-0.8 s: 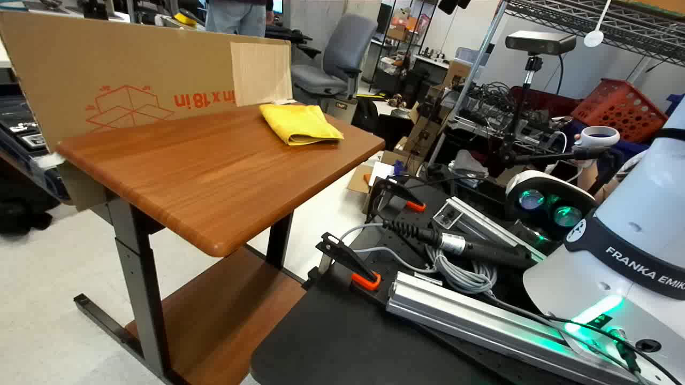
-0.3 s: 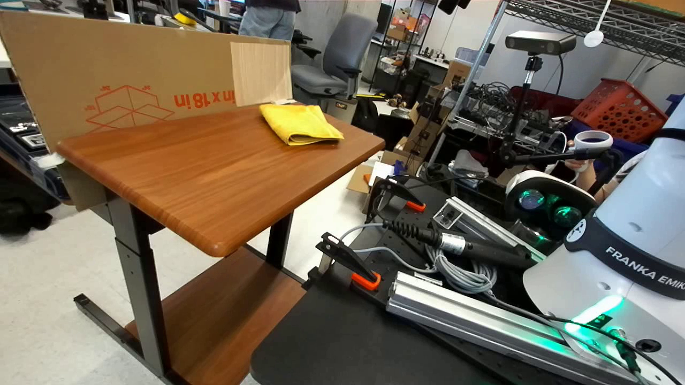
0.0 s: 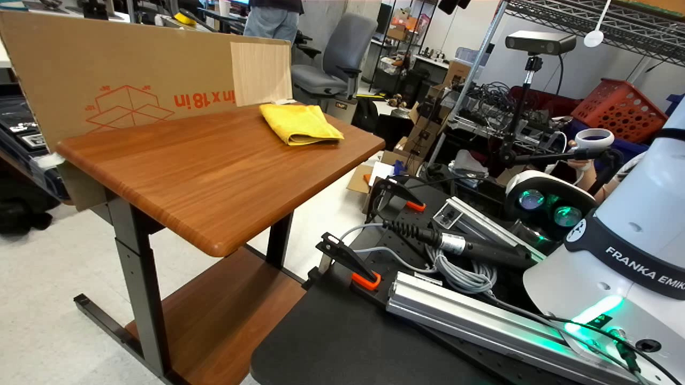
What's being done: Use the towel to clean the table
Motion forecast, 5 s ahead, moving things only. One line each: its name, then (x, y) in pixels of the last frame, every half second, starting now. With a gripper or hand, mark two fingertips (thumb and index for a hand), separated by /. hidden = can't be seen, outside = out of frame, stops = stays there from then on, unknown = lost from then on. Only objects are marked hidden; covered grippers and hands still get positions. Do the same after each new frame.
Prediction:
yellow towel: (301, 124) (301, 124) (301, 124) (301, 124) (301, 124) (301, 124) (301, 124) (305, 125) (310, 129) (299, 140) (252, 170)
human hand: (582, 152)/(572, 159) (565, 154)/(556, 161) (519, 172)/(509, 178) (498, 183)/(489, 188) (487, 190)/(479, 195) (476, 197)/(468, 203) (471, 209)/(462, 213) (492, 204)/(483, 208) outside outside outside
gripper: (459, 6)/(445, 12) (459, 6)/(445, 12) (423, 25)/(416, 24) (394, 56)/(380, 46) (389, 59)/(374, 50) (347, 87)/(321, 84) (307, 107)/(277, 106) (307, 129)/(277, 129) (310, 129)/(281, 129) (302, 145)/(274, 149) (250, 178)/(220, 190)

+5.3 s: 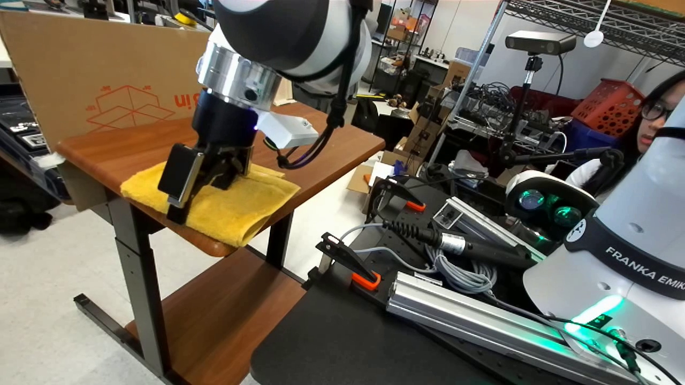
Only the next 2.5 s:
yellow towel: (212, 198) (230, 144) (259, 122) (278, 123) (293, 132) (307, 140)
human hand: outside (493, 212)/(484, 216) outside outside outside (575, 130)/(563, 138)
gripper: (215, 201)/(179, 218) (230, 146)/(195, 151) (250, 122)/(219, 122) (308, 118)/(282, 116) (315, 140)/(289, 141) (303, 132)/(277, 133)

